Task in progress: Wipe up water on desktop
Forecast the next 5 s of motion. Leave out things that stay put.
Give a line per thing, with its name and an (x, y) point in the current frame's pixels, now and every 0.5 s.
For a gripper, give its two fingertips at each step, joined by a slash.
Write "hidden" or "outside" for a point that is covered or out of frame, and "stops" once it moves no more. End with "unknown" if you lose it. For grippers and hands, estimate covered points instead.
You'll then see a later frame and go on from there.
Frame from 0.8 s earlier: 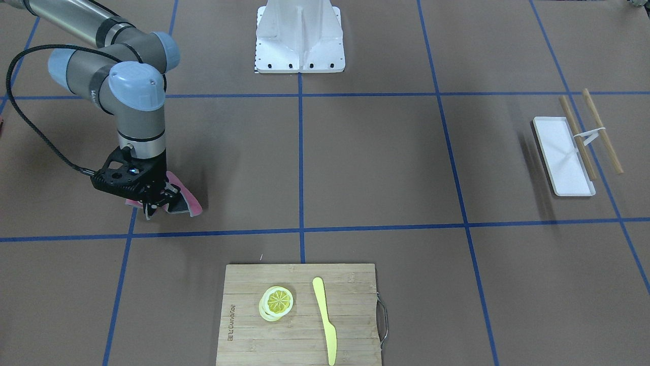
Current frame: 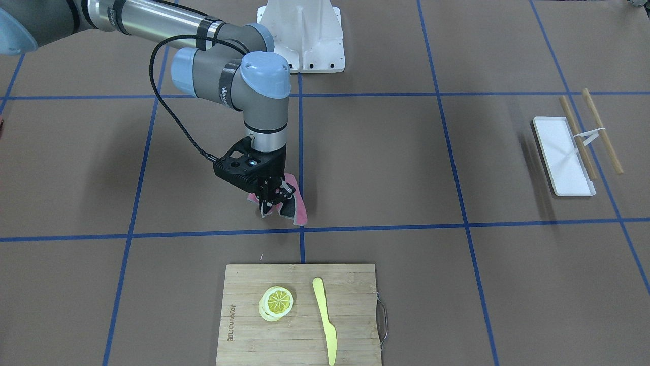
pink cloth: (284, 200) (198, 162) (112, 125) (26, 87) hidden hidden hidden hidden hidden hidden hidden
robot's right gripper: (268, 212)/(267, 211) (228, 173)/(226, 172) (123, 140)/(120, 139) outside outside outside outside outside outside outside outside

